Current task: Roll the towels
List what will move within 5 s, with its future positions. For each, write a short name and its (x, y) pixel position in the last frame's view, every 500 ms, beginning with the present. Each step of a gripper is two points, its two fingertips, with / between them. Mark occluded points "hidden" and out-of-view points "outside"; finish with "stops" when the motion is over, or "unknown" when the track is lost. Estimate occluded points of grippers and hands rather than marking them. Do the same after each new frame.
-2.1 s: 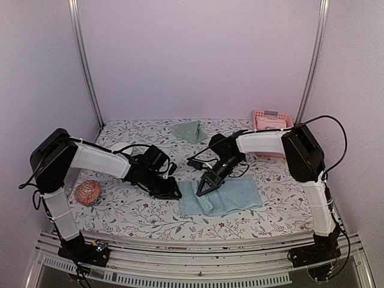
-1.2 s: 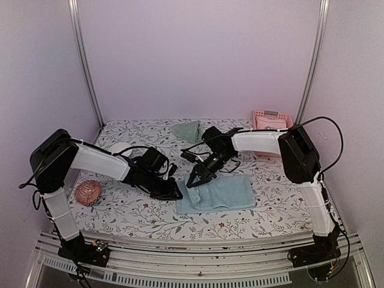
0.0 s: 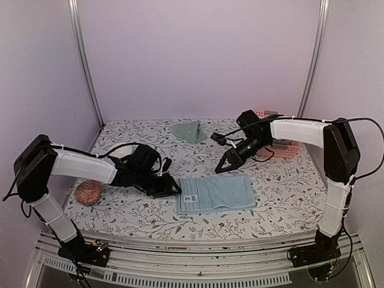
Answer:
robot's left gripper: (175, 194)/(181, 192) (183, 193)/(189, 192) (183, 195)/(186, 194) (183, 194)/(183, 194) (178, 198)/(178, 198) (175, 196)/(175, 196) (173, 196)/(174, 196) (171, 180)/(176, 180) (177, 179)/(177, 179) stops
robot's right gripper: (216, 172)/(219, 170) (235, 180)/(237, 177) (234, 179)/(237, 176) (235, 180)/(237, 177) (235, 183)/(237, 180) (237, 187)/(240, 184) (239, 184)/(241, 181) (243, 195)/(244, 193) (248, 161)/(251, 154) (246, 189)/(247, 187) (246, 209)/(246, 208)

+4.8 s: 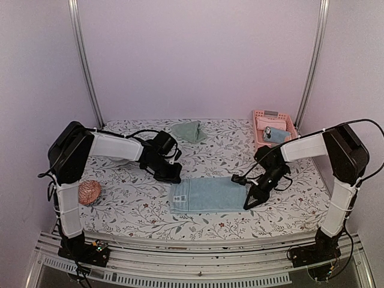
robot's left gripper: (179, 181)/(179, 181) (179, 181)/(179, 181) (179, 181)/(179, 181) (178, 181)/(178, 181) (178, 181)/(178, 181) (178, 180)/(178, 180) (183, 179)/(183, 179) (177, 203)/(177, 203) (182, 165)/(183, 165) (178, 168)/(184, 171) (178, 178)/(187, 184)
robot's right gripper: (245, 208)/(245, 208) (242, 199)/(243, 199) (245, 206)/(245, 206) (242, 191)/(242, 191) (240, 183)/(241, 182) (242, 182)/(242, 182) (245, 189)/(245, 189) (245, 195)/(245, 195) (241, 214)/(242, 213) (226, 162)/(226, 161) (204, 166)/(205, 166)

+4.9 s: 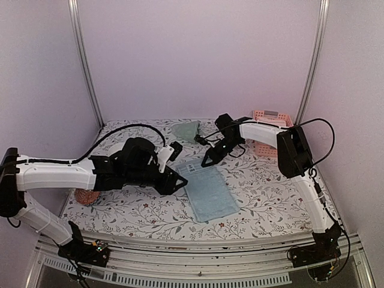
light blue towel: (208, 190) (211, 185) (211, 184) (210, 184) (210, 184) (210, 184) (209, 187) (212, 192) (212, 193) (213, 196) (212, 198)
robot's left gripper: (179, 176)/(187, 183) (180, 187)/(187, 194) (188, 192)/(194, 204) (184, 189)/(192, 200) (178, 195)/(187, 204) (175, 198)/(185, 207) (177, 202)/(185, 213) (201, 214)/(206, 226) (213, 217)/(215, 225) (215, 224)/(215, 225) (216, 229)/(216, 229)
robot's right gripper: (204, 165)/(204, 165) (214, 164)/(215, 163) (222, 152)/(224, 150) (241, 207)/(240, 202) (231, 213)/(230, 207) (227, 214)/(227, 207) (224, 215)/(223, 214) (226, 218)/(226, 218) (228, 220)/(227, 220) (229, 217)/(228, 217) (223, 195)/(224, 195)

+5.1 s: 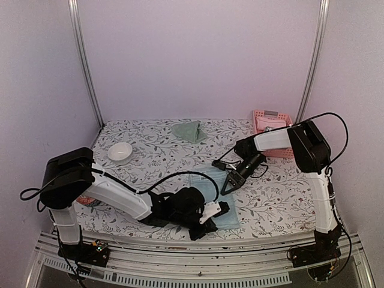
light blue towel: (212, 199) (214, 197) (215, 197) (214, 197) (214, 197) (213, 198) (213, 201) (214, 200) (214, 201) (212, 205) (207, 204)
robot's left gripper: (216, 229)/(216, 229) (218, 224)/(218, 224) (217, 223)/(217, 223) (214, 222)/(215, 222) (214, 222)/(214, 222) (214, 222)/(215, 222) (190, 205)/(195, 210) (207, 218)/(210, 228) (210, 223)/(210, 228) (210, 232)/(211, 233) (208, 230)/(208, 231)
robot's right gripper: (223, 194)/(223, 194) (237, 173)/(237, 171) (235, 219)/(234, 216) (229, 226)/(228, 221) (228, 225)/(226, 219) (225, 223)/(225, 220) (224, 227)/(223, 226) (224, 226)/(224, 225) (225, 226)/(225, 226) (226, 217)/(225, 216) (220, 201)/(220, 200)

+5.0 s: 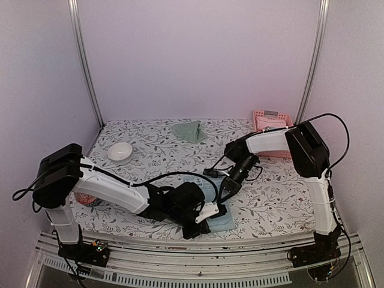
light blue towel: (206, 205) (209, 203) (211, 202) (211, 202) (209, 202) (209, 207) (211, 206) (212, 208) (212, 208) (217, 205) (218, 203)
robot's left gripper: (208, 230)/(209, 231) (211, 226)/(212, 227) (211, 225)/(212, 225) (210, 225)/(211, 225) (205, 220)/(208, 221) (181, 206)/(186, 213) (206, 220)/(208, 230) (209, 223)/(209, 232) (210, 225)/(210, 226) (218, 223)/(219, 225) (220, 222)/(220, 222)
robot's right gripper: (219, 202)/(220, 201) (243, 182)/(242, 176) (233, 224)/(230, 214) (223, 229)/(220, 221) (218, 227)/(218, 225) (218, 226)/(218, 225) (220, 225)/(220, 225) (220, 225)/(220, 225) (220, 224)/(220, 224) (246, 169)/(244, 165) (247, 208)/(245, 199)

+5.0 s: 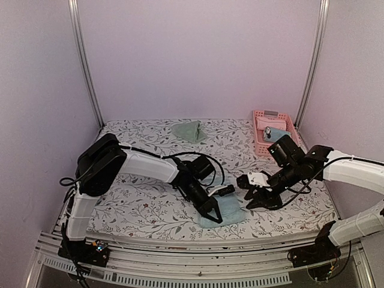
light blue towel: (218, 203) (218, 203) (218, 203) (215, 208) (212, 208) (210, 208) (210, 208) (211, 207) (215, 204) stops
robot's left gripper: (220, 222)/(220, 222) (219, 222)/(220, 222) (219, 221)/(220, 221) (203, 212)/(206, 215) (197, 212)/(200, 220) (210, 218)/(211, 227) (209, 218)/(210, 227) (212, 221)/(212, 225) (217, 216)/(218, 218) (215, 216)/(216, 217) (210, 215)/(213, 216)
robot's right gripper: (247, 208)/(245, 199) (232, 230)/(229, 220) (227, 227)/(226, 218) (221, 225)/(220, 223) (216, 221)/(216, 220) (216, 223)/(216, 223) (216, 223)/(216, 223) (224, 215)/(223, 214) (247, 201)/(246, 195) (229, 218)/(227, 206) (222, 217)/(221, 214)

